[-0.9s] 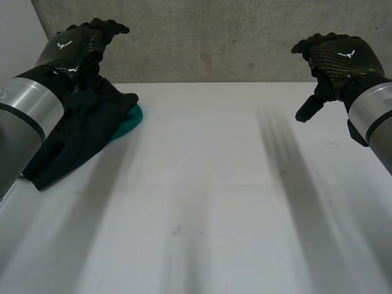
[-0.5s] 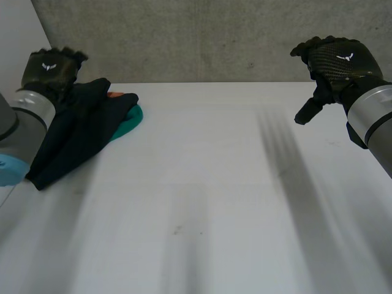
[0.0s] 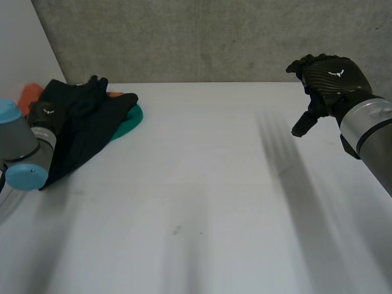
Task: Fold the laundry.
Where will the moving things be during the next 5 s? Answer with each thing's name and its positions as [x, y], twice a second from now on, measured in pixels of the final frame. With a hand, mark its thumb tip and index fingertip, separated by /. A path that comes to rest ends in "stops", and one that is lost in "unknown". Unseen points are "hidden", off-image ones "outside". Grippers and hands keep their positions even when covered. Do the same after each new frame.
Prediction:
dark navy shorts: [77, 129] [193, 165] [191, 191] [191, 191] [190, 186] [207, 183] [217, 185] [218, 187] [221, 188] [221, 188] [227, 183]
left robot hand: [69, 132]/[69, 108] [228, 153]/[248, 104] [151, 142]/[160, 83] [138, 152]/[149, 97] [138, 152]/[148, 96] [134, 153]/[143, 95] [133, 153]/[141, 94] [134, 150]/[143, 91] [135, 150]/[144, 93] [140, 158]/[150, 102] [144, 159]/[155, 103]
right robot hand: [295, 134]/[287, 70] [303, 121]/[295, 53] [279, 197]/[250, 141] [246, 287]/[214, 228] [248, 256]/[228, 222] [284, 209]/[270, 181] [303, 205]/[286, 172] [312, 194]/[295, 160] [329, 147]/[313, 111] [314, 184]/[301, 136] [303, 221]/[295, 171]

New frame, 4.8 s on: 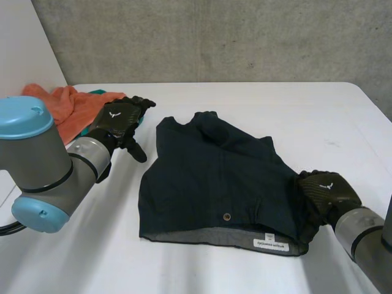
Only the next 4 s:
dark navy shorts: [221, 188] [237, 175] [254, 161] [260, 156] [260, 156] [261, 144] [260, 144] [241, 136] [216, 118]
left robot hand: [144, 160]/[154, 104] [144, 157]/[155, 102] [145, 154]/[155, 99] [147, 154]/[158, 100] [150, 156]/[162, 103] [158, 169]/[171, 117] [170, 165]/[179, 131] [144, 118]/[152, 99] [104, 66]/[116, 49]
right robot hand: [303, 241]/[295, 187] [305, 191]/[296, 149] [307, 140]/[296, 110] [294, 161]/[283, 129] [270, 232]/[260, 187] [282, 171]/[268, 140] [281, 147]/[260, 112] [293, 133]/[273, 101] [309, 110]/[294, 83]

